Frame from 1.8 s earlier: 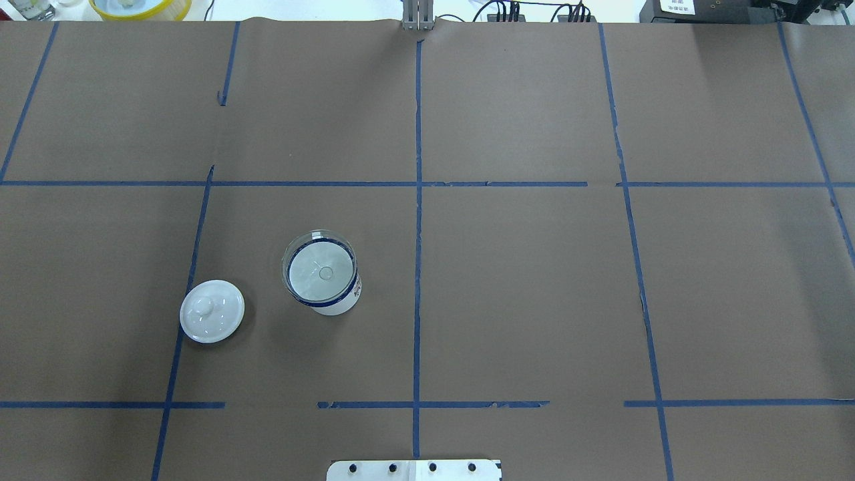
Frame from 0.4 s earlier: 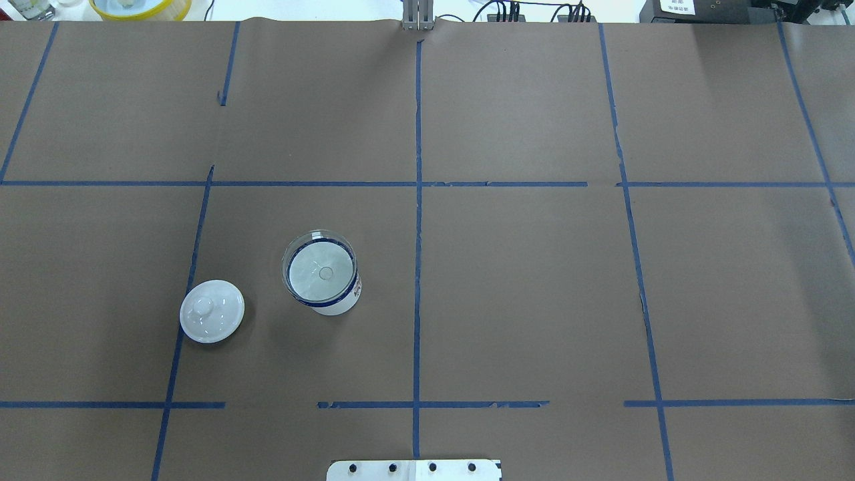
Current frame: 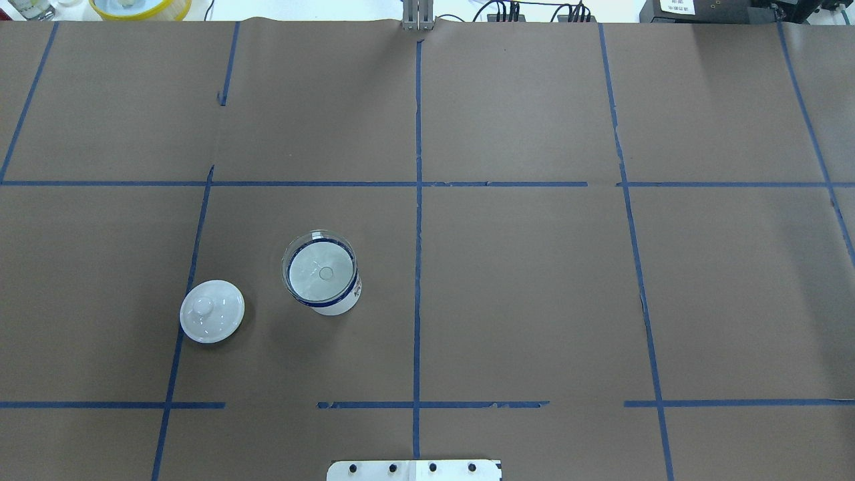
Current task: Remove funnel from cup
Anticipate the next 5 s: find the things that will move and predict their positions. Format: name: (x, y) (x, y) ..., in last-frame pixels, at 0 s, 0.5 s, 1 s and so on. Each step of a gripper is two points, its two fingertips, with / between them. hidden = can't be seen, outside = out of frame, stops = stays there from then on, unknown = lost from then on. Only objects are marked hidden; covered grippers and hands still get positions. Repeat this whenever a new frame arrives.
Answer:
clear glass funnel: (321, 267) (321, 267) (321, 267) (321, 267) (321, 267) (320, 268) (317, 269) (315, 271) (274, 233) (240, 139) (240, 75)
robot's left gripper: outside outside/(31, 115) (193, 166)/(247, 149) (311, 214)/(366, 194) (325, 244)/(376, 228) (332, 257)/(377, 244) (343, 260)/(365, 254) (348, 259)/(351, 258) (316, 218)/(319, 218) (265, 100)/(267, 98) (252, 41)/(253, 39)

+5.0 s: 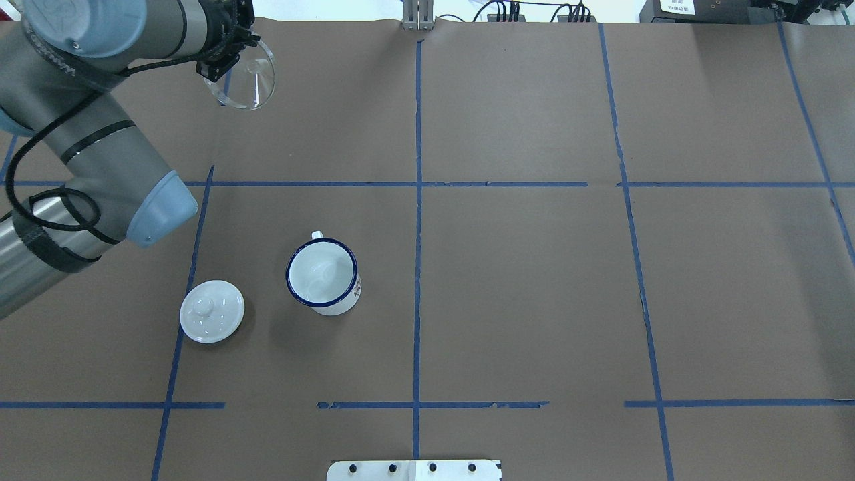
clear glass funnel: (240, 75) (235, 87) (232, 96) (235, 101) stops
robot's left gripper: (252, 41)/(253, 39) (238, 53)/(239, 51) (241, 70)/(241, 68) (241, 77)/(244, 72) (238, 90)/(261, 53) (218, 116)/(259, 87) (162, 185)/(215, 163) (172, 290)/(227, 277) (178, 316)/(232, 305) (181, 316)/(233, 306) (188, 314)/(232, 306)

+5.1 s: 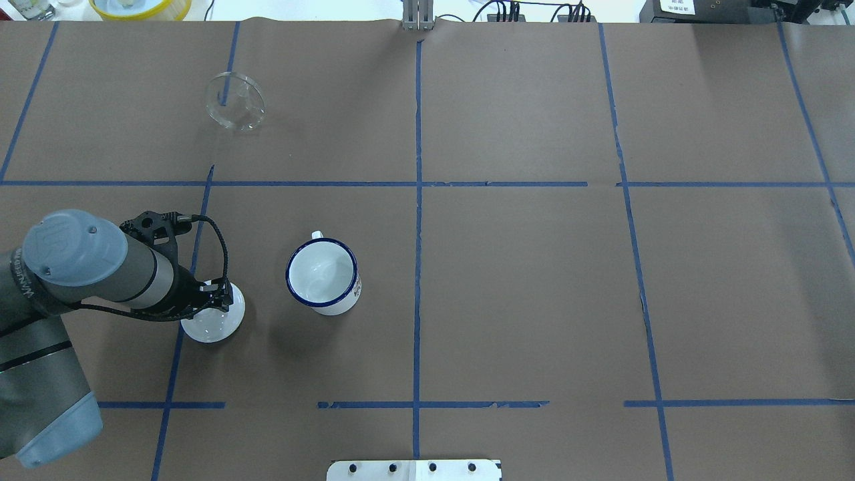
white lid with knob: (212, 311) (214, 309) (205, 292) (225, 268) (287, 242) (315, 242) (320, 249) (318, 256) (318, 262) (318, 266) (318, 271)
robot's left gripper: (192, 313)/(228, 306) (199, 309)/(219, 305) (194, 293)/(215, 288) (198, 272)/(222, 266) (275, 241)/(298, 234) (305, 240)/(327, 233) (306, 247)/(328, 240) (304, 254)/(326, 248) (308, 264)/(330, 258) stops

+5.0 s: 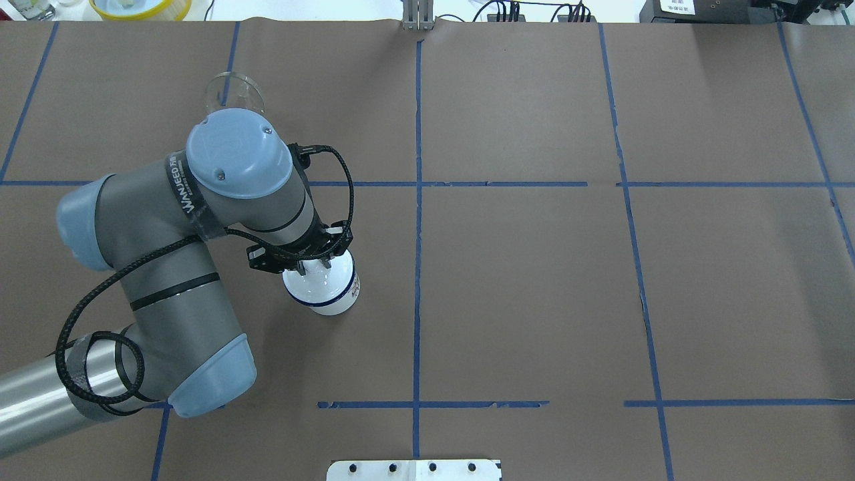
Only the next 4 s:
robot's left gripper: (305, 269)/(326, 263) (304, 269)/(327, 263) (266, 261)/(324, 246) (110, 162)/(174, 159) outside outside outside outside outside

